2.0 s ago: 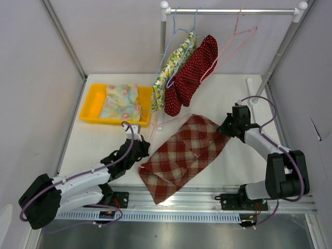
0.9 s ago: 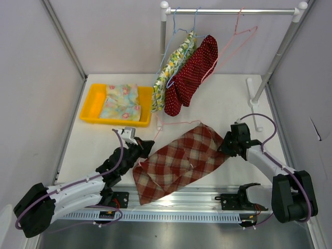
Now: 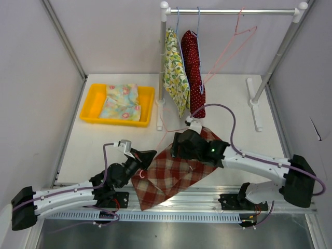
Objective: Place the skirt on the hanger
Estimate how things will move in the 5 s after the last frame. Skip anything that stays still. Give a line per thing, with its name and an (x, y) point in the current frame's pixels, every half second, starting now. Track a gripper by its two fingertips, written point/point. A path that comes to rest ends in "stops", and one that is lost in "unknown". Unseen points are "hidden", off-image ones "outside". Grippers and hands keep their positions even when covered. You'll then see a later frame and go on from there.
red plaid skirt: (175, 166) (176, 165) (177, 162) (182, 167) (191, 167) (225, 160) (240, 141) (219, 138) (240, 129) (213, 120) (224, 83)
pink wire hanger: (169, 143) (168, 143) (165, 144) (178, 153) (203, 154) (236, 148) (240, 139) (237, 125) (247, 105) (232, 93) (234, 57)
left gripper: (157, 151)/(156, 153) (157, 152)/(156, 153) (154, 151)/(155, 153) (146, 142)/(154, 145) (146, 135)/(156, 138) (151, 130)/(161, 133) (156, 129)/(167, 133) (159, 130)/(169, 134) (154, 130)/(164, 134) (152, 128)/(163, 133) (150, 127)/(161, 132)
right gripper: (172, 153)/(176, 158) (156, 143)/(158, 147) (156, 143)/(157, 145) (172, 150)/(173, 152) (195, 152)/(195, 154) (227, 142)/(228, 144) (231, 134)/(232, 136) (227, 123)/(227, 125) (238, 99)/(239, 101) (224, 88)/(225, 90) (226, 55)/(226, 57)

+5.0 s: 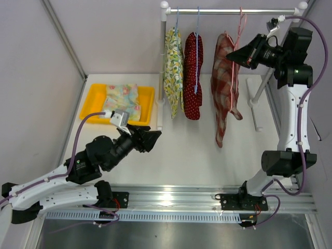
red plaid skirt: (225, 83) (213, 77) (209, 74) (211, 66) (212, 67) (212, 70) stops
pink wire hanger: (234, 57) (227, 46) (216, 48) (216, 41) (215, 43) (214, 47) stops
pink wire hanger: (237, 48) (231, 46) (236, 45) (236, 44) (234, 45) (231, 45) (230, 45) (232, 45) (235, 45) stops
left gripper: (150, 127)/(161, 132) (149, 128)/(160, 133) (147, 128)/(158, 133) (145, 128)/(156, 133) (144, 128)/(155, 133) (142, 128)/(154, 132) (140, 124)/(151, 128) (135, 114)/(147, 116) (131, 104)/(143, 103) (136, 105)/(146, 104) (136, 111)/(145, 109)
right gripper: (226, 56)/(227, 58) (219, 45)/(219, 47) (208, 46)/(209, 48) (208, 39)/(209, 41) (209, 38)/(213, 43) (209, 41)/(218, 49) (209, 55)/(221, 65) (209, 91)/(221, 101) (210, 128)/(221, 137) (210, 134)/(221, 144) (208, 137)/(220, 146)

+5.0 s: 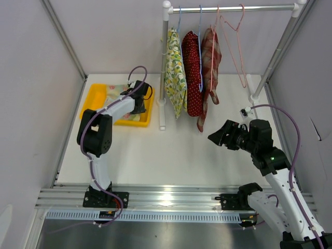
pastel floral skirt: (121, 103) (124, 103) (130, 100) (145, 107) (157, 146) (166, 157) (174, 165) (175, 166) (175, 165) (171, 144) (165, 142)
left gripper: (136, 112)/(145, 110) (142, 103)/(144, 103) (132, 91)/(134, 91) (140, 95)/(140, 97) (161, 119)/(161, 121) (159, 140)/(158, 142) (156, 157)/(155, 159) (159, 156)/(158, 159) (158, 150)/(157, 152) (146, 131)/(145, 133) (142, 120)/(144, 122)
right gripper: (208, 137)/(219, 146) (208, 137)/(219, 146) (206, 136)/(218, 144) (206, 134)/(217, 141) (203, 133)/(214, 141) (203, 136)/(214, 143) (202, 139)/(212, 146) (192, 153)/(201, 157) (189, 158)/(191, 159) (190, 142)/(191, 144) (191, 144)/(194, 146)

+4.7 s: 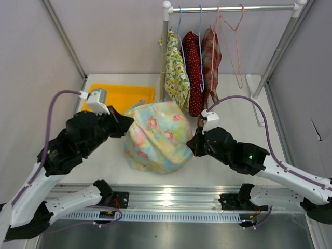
pastel floral skirt: (158, 137) (172, 146) (186, 155) (187, 156) (187, 156) (188, 154) (192, 141) (189, 138) stops
left gripper: (134, 119)/(133, 121) (150, 121)/(154, 122) (167, 123)/(174, 122) (153, 145)/(160, 141) (152, 144)/(158, 141) (155, 132)/(159, 130) (156, 116)/(157, 114) (151, 112)/(156, 110) (149, 118)/(156, 114) (160, 139)/(168, 133) (172, 157)/(182, 152)
right gripper: (186, 143)/(187, 145) (195, 144)/(200, 147) (204, 145)/(212, 148) (212, 142)/(220, 146) (212, 132)/(220, 136) (212, 124)/(215, 127) (227, 117)/(228, 118) (226, 115)/(232, 119) (221, 141)/(229, 147) (222, 155)/(228, 160) (225, 141)/(231, 146)

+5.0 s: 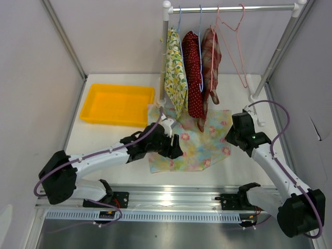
left gripper: (173, 158)/(183, 154) (205, 175)/(220, 160) (208, 171)/(214, 165) (203, 160)/(205, 159) (197, 151)/(204, 150) (196, 156)/(208, 155) (194, 158)/(207, 151) (182, 154)/(198, 142) (167, 158)/(181, 144) (162, 159)/(175, 146) (161, 160)/(174, 147)
right gripper: (225, 139)/(232, 144) (230, 138)/(237, 143) (233, 137)/(240, 142) (234, 136)/(242, 142) (233, 136)/(241, 141) (232, 135)/(240, 141) (236, 120)/(244, 128) (242, 78)/(251, 91) (228, 45)/(238, 57) (223, 40)/(233, 48) (226, 44)/(233, 49)

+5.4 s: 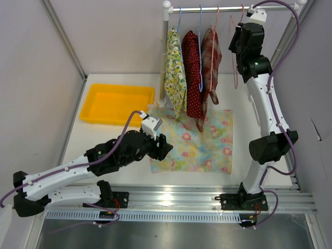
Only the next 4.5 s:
pink wire hanger: (236, 45) (238, 45) (240, 42) (249, 45) (239, 94) (221, 151) (193, 176) (185, 174) (184, 177) (184, 179)
left gripper: (160, 160)/(173, 147) (159, 161)/(172, 147) (158, 161)/(171, 147) (158, 161)/(171, 147) (157, 159)/(170, 146) (157, 156)/(170, 144) (156, 159)/(169, 149) (153, 171)/(163, 165) (152, 174)/(160, 169) (153, 175)/(159, 171)
right gripper: (229, 48)/(232, 51) (232, 48)/(234, 50) (236, 47)/(238, 49) (245, 50)/(247, 53) (238, 92)/(239, 95) (221, 141)/(222, 143) (189, 162)/(190, 164) (182, 164)/(183, 166) (183, 168)/(184, 169) (184, 169)/(185, 171)

